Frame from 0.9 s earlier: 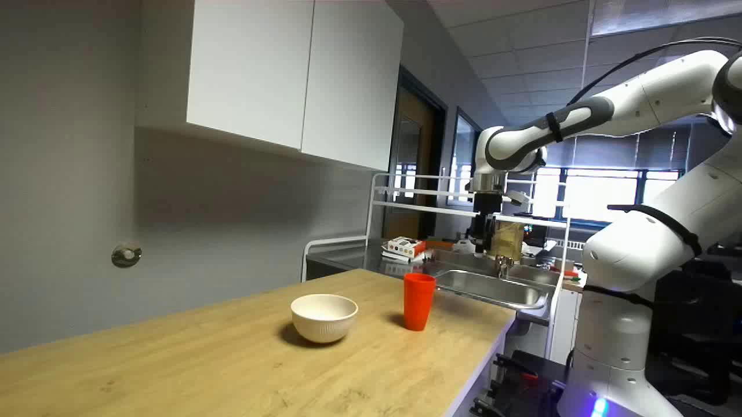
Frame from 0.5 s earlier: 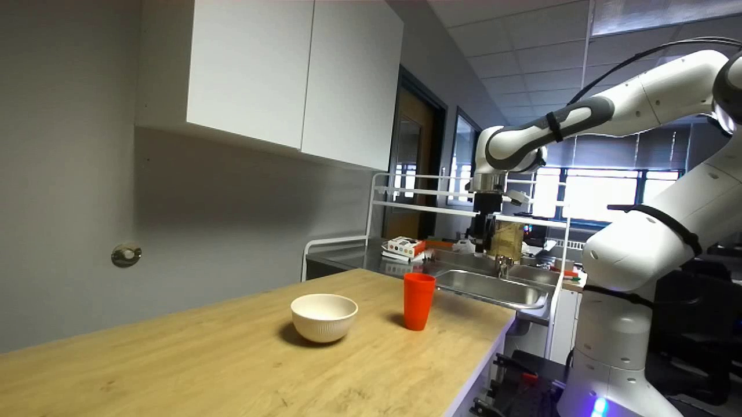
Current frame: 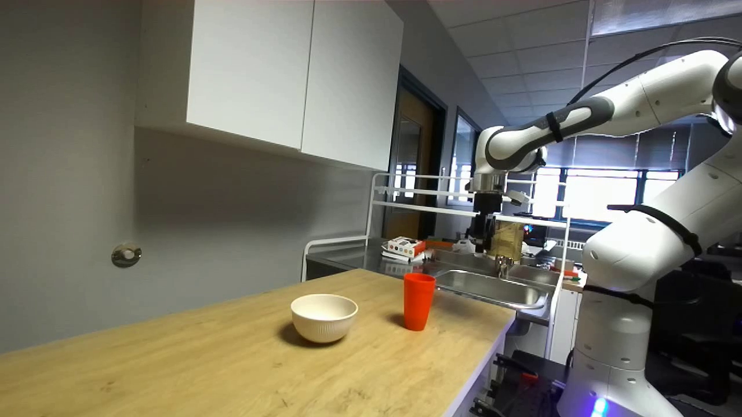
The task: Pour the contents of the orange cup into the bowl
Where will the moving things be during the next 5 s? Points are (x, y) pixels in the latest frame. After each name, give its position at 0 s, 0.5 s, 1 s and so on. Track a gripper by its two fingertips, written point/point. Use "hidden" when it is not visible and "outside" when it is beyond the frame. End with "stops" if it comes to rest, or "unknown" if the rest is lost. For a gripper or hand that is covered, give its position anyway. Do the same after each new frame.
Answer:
orange cup: (417, 301) (417, 301) (417, 301) (417, 301) (417, 301) (417, 301) (417, 301) (417, 298) (415, 292) (413, 286) (393, 269)
gripper: (486, 249)/(479, 252) (486, 253)/(479, 256) (478, 264)/(469, 266) (460, 268)/(447, 267) (445, 269)/(428, 268) (437, 276)/(419, 276) (440, 285)/(422, 286) (436, 293)/(428, 294) (428, 291)/(428, 291) (423, 277)/(422, 278) (407, 261)/(406, 261)

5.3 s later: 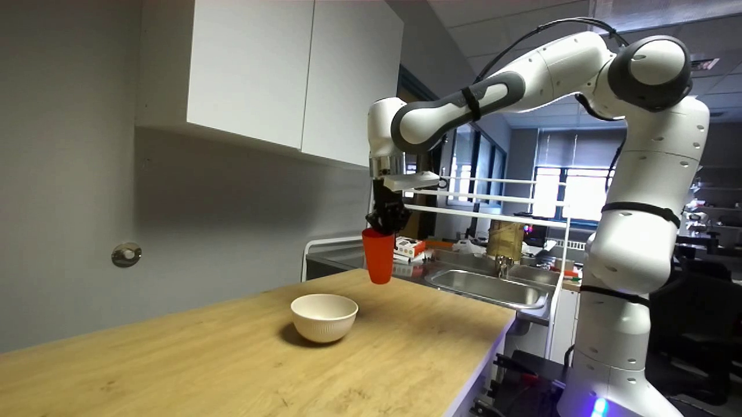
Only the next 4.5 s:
orange cup: (379, 256) (372, 257) (365, 257) (353, 259) (345, 259) (347, 259) (353, 255) (359, 251) (352, 244) (349, 240)
gripper: (391, 247)/(390, 248) (382, 238)/(381, 238) (377, 248)/(375, 249) (364, 250)/(363, 251) (356, 249)/(355, 250) (357, 247)/(356, 247) (362, 246)/(361, 247) (367, 241)/(366, 242) stops

